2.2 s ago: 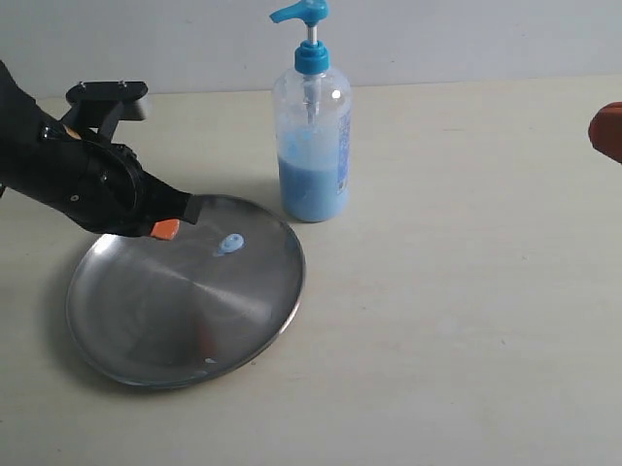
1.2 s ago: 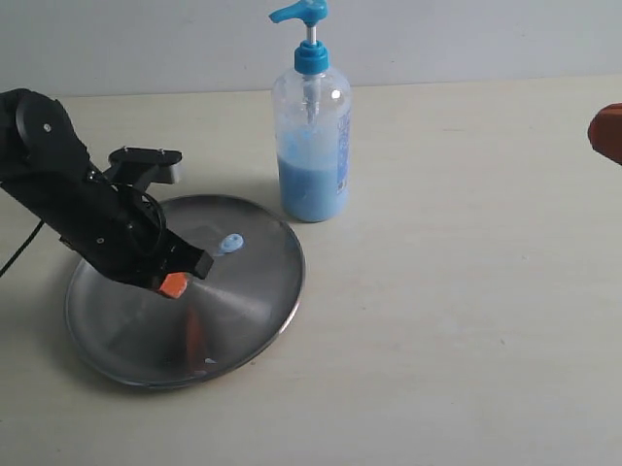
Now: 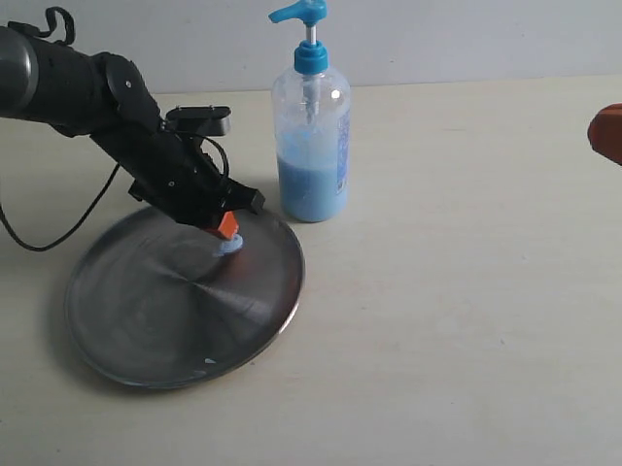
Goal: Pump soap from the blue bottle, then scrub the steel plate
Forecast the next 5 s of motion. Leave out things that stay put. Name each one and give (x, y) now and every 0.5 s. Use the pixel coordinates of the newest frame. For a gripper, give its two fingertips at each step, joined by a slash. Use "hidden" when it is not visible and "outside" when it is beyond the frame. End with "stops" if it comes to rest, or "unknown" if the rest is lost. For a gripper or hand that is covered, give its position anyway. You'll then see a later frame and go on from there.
robot's left gripper: (238, 230)/(239, 230) (236, 244)/(237, 244) (246, 238)/(247, 238) (227, 236)/(228, 236) (239, 247)/(240, 247) (255, 241)/(255, 241) (228, 229)/(229, 229) (256, 246)/(257, 246) (224, 240)/(225, 240) (259, 237)/(260, 237) (224, 239)/(225, 239)

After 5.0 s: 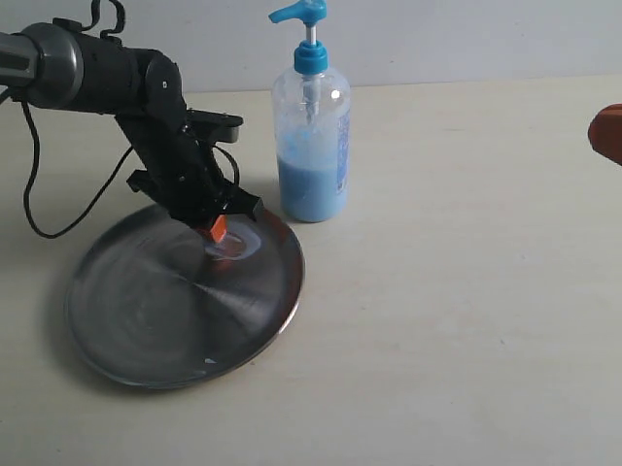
robot's left gripper: (224, 239)/(225, 239) (257, 246)/(258, 246) (229, 233)/(230, 233) (231, 251)/(232, 251) (255, 241)/(256, 241) (215, 243)/(215, 243) (253, 253)/(254, 253) (235, 229)/(236, 230) (208, 245)/(209, 246) (245, 256)/(246, 256) (252, 234)/(253, 234)

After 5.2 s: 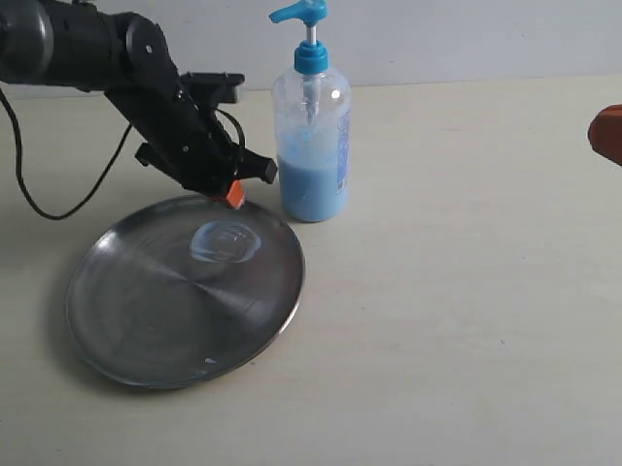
robot's left gripper: (244, 203)/(245, 203) (220, 156)/(221, 156) (142, 172)/(143, 172) outside outside outside outside outside outside outside outside

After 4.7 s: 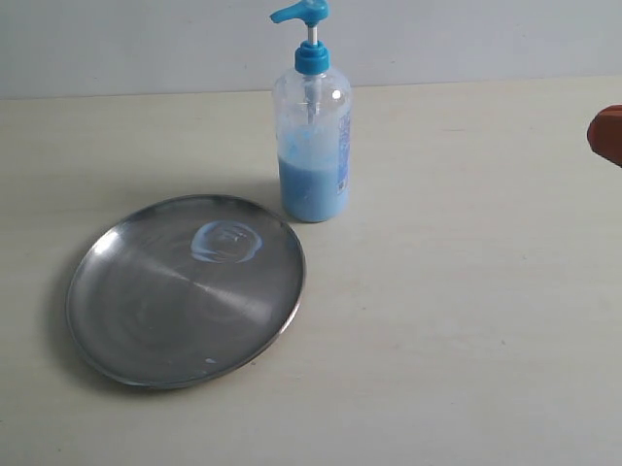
robot's right gripper: (593, 129)/(594, 129) (593, 129)/(594, 129) (593, 129)/(594, 129) (593, 129)/(594, 129) (594, 129)/(595, 128) outside outside outside outside stops

